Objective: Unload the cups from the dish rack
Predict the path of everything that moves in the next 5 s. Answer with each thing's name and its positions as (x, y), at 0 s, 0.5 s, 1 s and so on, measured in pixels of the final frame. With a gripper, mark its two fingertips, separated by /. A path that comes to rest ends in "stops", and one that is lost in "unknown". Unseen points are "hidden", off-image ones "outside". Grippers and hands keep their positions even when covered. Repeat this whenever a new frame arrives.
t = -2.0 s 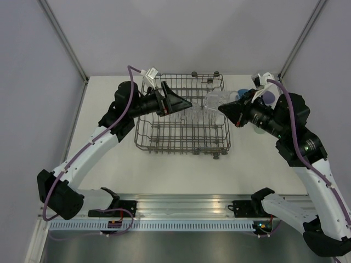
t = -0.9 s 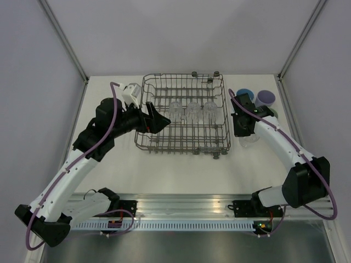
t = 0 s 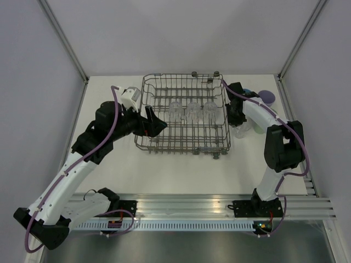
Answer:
clear plastic cup: (175, 111) (175, 111) (175, 111) (175, 111) (175, 111) (175, 111) (175, 111) (175, 111) (174, 106) (177, 105) (183, 113)
robot's left gripper: (150, 121)/(166, 124) (150, 121)/(167, 124) (151, 114)/(169, 114) (160, 100)/(179, 101) (164, 101)/(182, 103) (167, 107)/(183, 108) (169, 107)/(182, 109) (169, 107)/(182, 109) (167, 99)/(180, 100) (164, 98)/(177, 98) (174, 108)/(183, 108)
robot's right gripper: (235, 126)/(235, 126) (234, 123)/(240, 123) (236, 110)/(256, 110) (234, 124)/(254, 122) (236, 129)/(256, 128) (236, 129)/(256, 128) (234, 128)/(254, 127) (234, 128)/(254, 127) (234, 128)/(254, 127) (213, 119)/(224, 118) (205, 115)/(208, 116)

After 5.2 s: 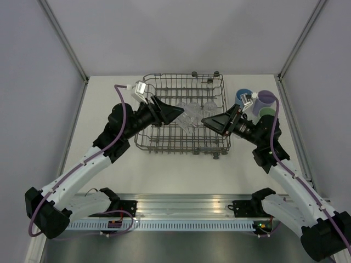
clear plastic cup: (185, 117) (186, 113) (188, 113) (198, 111) (241, 112) (252, 129) (250, 144) (246, 148) stops
robot's left gripper: (175, 110)/(183, 109) (175, 107)/(181, 106) (175, 107)/(180, 105) (171, 109)/(179, 105) (145, 107)/(159, 105) (134, 119)/(152, 120) (131, 121)/(150, 123) (130, 121)/(149, 124) (131, 122)/(149, 124) (145, 120)/(164, 122) (176, 105)/(195, 107)
robot's right gripper: (203, 120)/(205, 123) (198, 118)/(197, 122) (197, 115)/(197, 115) (201, 111)/(201, 111) (240, 115)/(240, 115) (245, 132)/(245, 132) (242, 146)/(242, 146) (237, 149)/(237, 149) (236, 148)/(241, 148) (233, 135)/(254, 135) (238, 120)/(260, 120)

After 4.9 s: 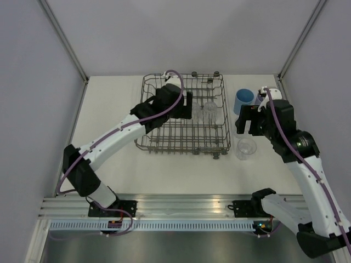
clear plastic cup: (193, 111) (193, 111) (193, 111) (193, 111) (193, 111) (193, 111) hidden (192, 93) (199, 102) (202, 107) (206, 111)
robot's left gripper: (170, 108)/(190, 110) (184, 99)/(202, 102) (186, 101)/(202, 106) (185, 106)/(201, 113) (185, 106)/(201, 113) (188, 108)/(200, 114) (187, 102)/(199, 107) (182, 88)/(197, 91) (189, 98)/(197, 98) (196, 106)/(198, 104) (201, 109)/(203, 107)
robot's right gripper: (237, 123)/(258, 122) (233, 126)/(253, 124) (234, 128)/(254, 125) (234, 128)/(253, 125) (233, 129)/(252, 125) (232, 129)/(251, 125) (232, 128)/(251, 125) (230, 122)/(248, 120) (218, 119)/(224, 116) (218, 116)/(218, 111) (213, 114)/(213, 114)

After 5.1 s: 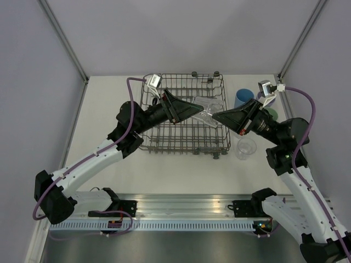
clear plastic cup: (207, 111) (224, 110) (258, 126) (266, 140) (267, 152) (268, 149) (270, 146) (268, 147) stops
robot's left gripper: (201, 109)/(203, 107) (199, 110)/(205, 107) (173, 110)/(185, 109) (158, 121)/(173, 122) (154, 123)/(170, 125) (151, 124)/(168, 128) (152, 125)/(168, 129) (152, 125)/(169, 129) (152, 125)/(168, 129) (151, 125)/(168, 129) (165, 120)/(183, 122)
robot's right gripper: (213, 114)/(213, 114) (222, 113)/(222, 113) (249, 125)/(249, 125) (255, 140)/(255, 140) (256, 153)/(256, 153) (261, 146)/(261, 146) (263, 142)/(263, 142) (261, 143)/(261, 143) (261, 144)/(262, 144) (262, 142)/(266, 144) (265, 122)/(278, 126)

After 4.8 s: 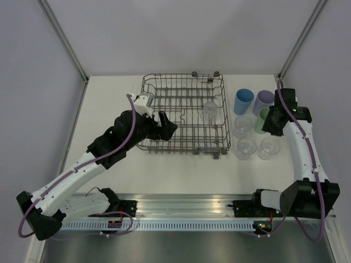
clear plastic cup: (210, 111) (210, 111) (210, 111) (210, 111) (210, 111) (210, 111) hidden (211, 99) (214, 105) (218, 112) (221, 115)
robot's left gripper: (158, 123)/(176, 126) (177, 109)/(196, 112) (196, 102)/(214, 107) (202, 101)/(219, 107) (203, 105)/(218, 112) (206, 106)/(217, 112) (205, 95)/(217, 101) (200, 90)/(214, 94) (201, 98)/(208, 101) (206, 106)/(209, 107) (211, 109)/(213, 109)
robot's right gripper: (266, 132)/(272, 134) (257, 118)/(278, 124) (248, 123)/(268, 125) (242, 128)/(262, 128) (241, 129)/(260, 129) (240, 130)/(259, 130) (244, 128)/(264, 129) (234, 130)/(250, 128) (227, 127)/(232, 122) (230, 117)/(230, 113) (228, 115)/(228, 115)

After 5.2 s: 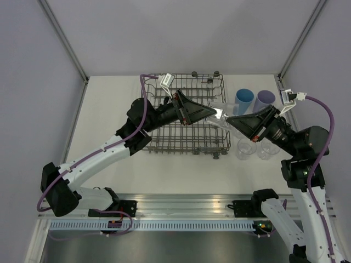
clear plastic cup: (222, 116) (247, 136) (256, 156) (255, 168) (253, 170) (251, 172) stops
robot's left gripper: (211, 110)/(215, 110) (181, 108)/(196, 109) (160, 116)/(179, 119) (156, 117)/(175, 120) (153, 116)/(172, 119) (147, 116)/(166, 119) (147, 117)/(166, 119) (146, 118)/(166, 121) (111, 125)/(132, 119) (77, 138)/(102, 132) (67, 152)/(91, 147)
robot's right gripper: (229, 117)/(229, 117) (248, 132)/(248, 132) (249, 159)/(249, 159) (246, 167)/(246, 167) (243, 167)/(243, 167) (242, 170)/(242, 170) (239, 168)/(241, 168) (237, 160)/(247, 162) (248, 134)/(271, 136) (278, 129)/(307, 132) (278, 139)/(306, 141)

